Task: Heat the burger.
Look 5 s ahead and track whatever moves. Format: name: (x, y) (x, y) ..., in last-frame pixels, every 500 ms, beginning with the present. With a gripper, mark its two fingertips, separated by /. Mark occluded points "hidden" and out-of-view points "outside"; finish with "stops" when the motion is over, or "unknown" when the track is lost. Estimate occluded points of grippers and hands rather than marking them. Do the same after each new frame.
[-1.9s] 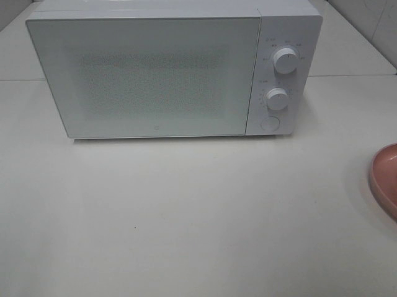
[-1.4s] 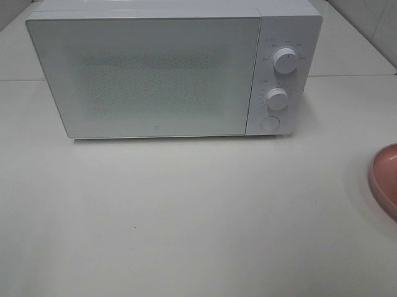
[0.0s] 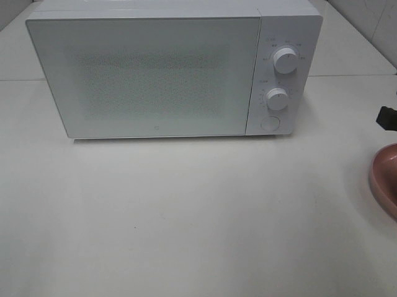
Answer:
white microwave door: (151, 79) (151, 79) (151, 79) (151, 79) (151, 79) (151, 79) (151, 79) (151, 79) (151, 79) (151, 79) (130, 101)
black robot gripper: (377, 121)/(382, 108) (335, 141)/(345, 118) (308, 138)/(314, 122) (298, 135)/(303, 127) (283, 130)/(286, 125) (271, 126)/(274, 122) (266, 125)/(269, 121) (262, 125)/(266, 121) stops

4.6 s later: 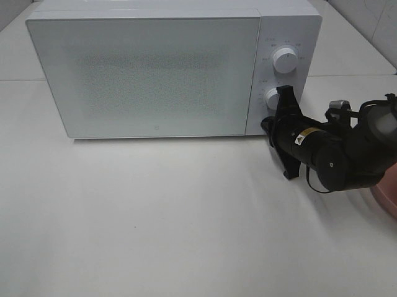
white microwave door: (151, 79) (125, 107) (98, 134) (87, 142) (84, 144) stops
black robot gripper: (261, 125)/(265, 120) (262, 125)/(265, 120) (262, 124)/(266, 120) (266, 124)/(269, 120) (273, 125)/(276, 121) (286, 129)/(290, 124) (302, 150)/(327, 145) (307, 170)/(363, 168) (317, 187)/(389, 184) (338, 201)/(396, 194) (341, 211)/(396, 200)

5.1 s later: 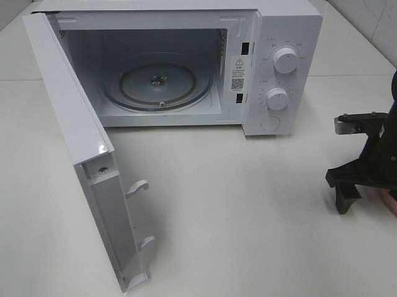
pink plate: (396, 187) (396, 188) (396, 189) (396, 187) (388, 184) (365, 181) (342, 179) (308, 175) (257, 167) (229, 163) (199, 149)
burger: hidden hidden hidden hidden (389, 162) (368, 157) (347, 151) (309, 141) (248, 129) (218, 129) (190, 115)
black robot gripper: (342, 213)/(396, 201) (367, 217)/(393, 204) (377, 214)/(389, 205) (373, 212)/(385, 202) (364, 210)/(375, 199) (361, 215)/(368, 204) (358, 221)/(362, 209) (339, 221)/(341, 209) (298, 208)/(300, 196) (270, 201)/(273, 189) (238, 182)/(240, 171)

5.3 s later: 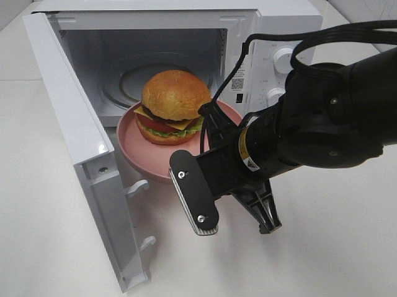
pink plate: (181, 140) (176, 130) (170, 119) (172, 108) (159, 100) (148, 95) (146, 87) (155, 80) (158, 80) (155, 81) (154, 81)
burger: (174, 107) (168, 99) (163, 92) (166, 78) (155, 72) (143, 67) (141, 61) (151, 56) (154, 56) (152, 58) (151, 58)
black robot gripper: (218, 170)/(220, 160) (210, 158)/(212, 148) (202, 146)/(204, 136) (200, 132)/(202, 123) (187, 122)/(189, 113) (172, 115)/(174, 106) (165, 107)/(167, 99) (172, 99)/(174, 92) (174, 99)/(176, 92) (171, 101)/(173, 93) (170, 101)/(172, 92)

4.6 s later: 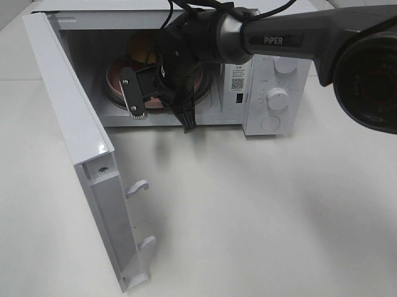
black robot gripper: (170, 101)/(172, 93) (170, 101)/(172, 92) (170, 102)/(172, 90) (171, 105)/(173, 87) (173, 108)/(174, 83) (174, 111)/(176, 79) (184, 121)/(182, 89) (195, 131)/(188, 99) (223, 149)/(216, 117) (277, 173)/(273, 141) (338, 175)/(335, 143)

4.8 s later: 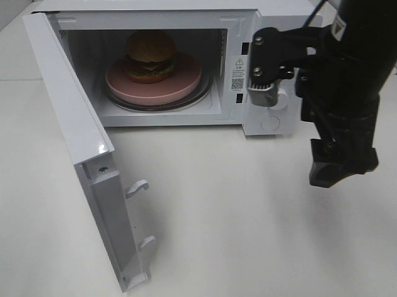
black robot gripper: (318, 184)/(316, 152) (368, 161)/(363, 130) outside outside outside outside outside outside outside outside outside

